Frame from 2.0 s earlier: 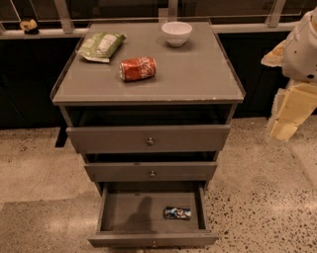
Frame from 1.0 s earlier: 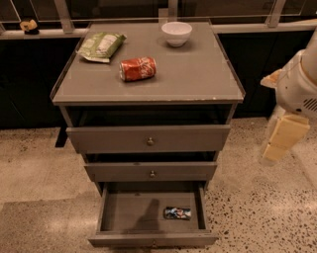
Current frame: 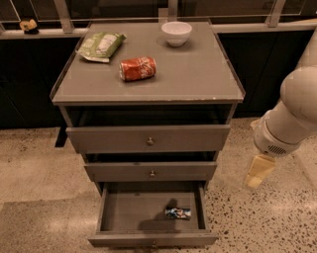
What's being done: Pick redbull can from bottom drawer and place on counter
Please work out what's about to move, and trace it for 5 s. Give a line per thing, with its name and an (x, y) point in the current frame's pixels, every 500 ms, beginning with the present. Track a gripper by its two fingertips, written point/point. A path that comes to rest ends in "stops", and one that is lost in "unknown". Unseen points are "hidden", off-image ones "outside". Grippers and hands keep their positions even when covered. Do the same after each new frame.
robot gripper: (250, 187)/(252, 125) (248, 195)/(250, 133) (242, 213)/(248, 153) (234, 226)/(240, 170) (228, 232)/(234, 179) (223, 234)/(229, 183) (218, 237)/(223, 187) (211, 241)/(214, 189) (207, 242)/(209, 191) (204, 241)/(206, 192) (203, 241)/(205, 192)

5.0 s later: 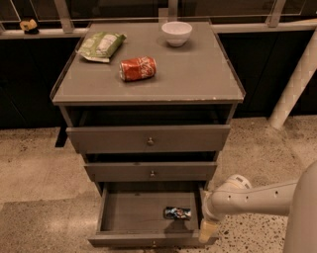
robot gripper: (203, 241)/(205, 192) (199, 238)/(198, 190) (195, 234)/(192, 187) (188, 231)/(186, 187) (185, 229)/(183, 187) (183, 227)/(182, 187) (181, 227)/(180, 189) (178, 227)/(179, 191) (177, 226)/(178, 192) (177, 227)/(179, 195) (176, 227)/(179, 198)

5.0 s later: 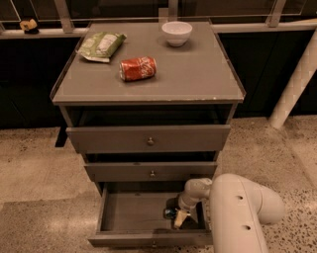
blue and silver Red Bull can: (177, 213) (177, 213) (177, 212) (178, 211) (178, 210) (178, 208) (179, 205) (183, 203) (188, 203) (191, 203) (192, 200)
robot gripper: (176, 227)/(179, 198) (176, 225)/(179, 200) (177, 218)/(178, 206) (177, 217)/(179, 206) (177, 216)/(179, 205) (177, 216)/(179, 203) (178, 213)/(180, 200) (182, 211)/(184, 197) (187, 211)/(189, 196) (190, 210)/(192, 195) (191, 209)/(193, 192)

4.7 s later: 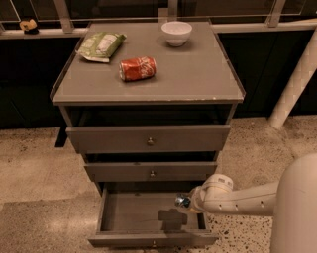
blue and silver Red Bull can: (191, 203) (193, 199) (194, 192) (192, 180) (192, 170) (193, 159) (194, 149) (193, 132) (192, 113) (191, 95) (191, 78)
robot gripper: (190, 210)/(192, 195) (191, 208)/(193, 190) (191, 203)/(194, 182) (191, 190)/(193, 170) (191, 178)/(193, 159) (193, 168)/(194, 149) (194, 158)/(195, 138) (193, 140)/(195, 120) (193, 122)/(194, 100) (193, 104)/(194, 83) (192, 86)/(193, 65)

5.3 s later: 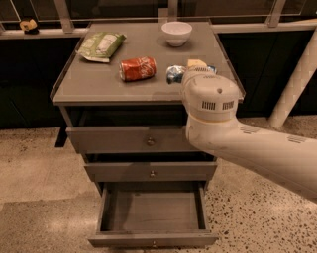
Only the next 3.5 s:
blue and silver Red Bull can: (191, 75) (190, 55) (189, 49) (188, 54) (187, 64) (186, 74) (185, 77) (185, 78)
robot gripper: (192, 83)/(194, 61) (191, 64)/(191, 43) (190, 60)/(189, 38) (189, 65)/(188, 43) (187, 76)/(187, 54) (186, 86)/(186, 65) (185, 89)/(186, 68) (185, 91)/(186, 66)

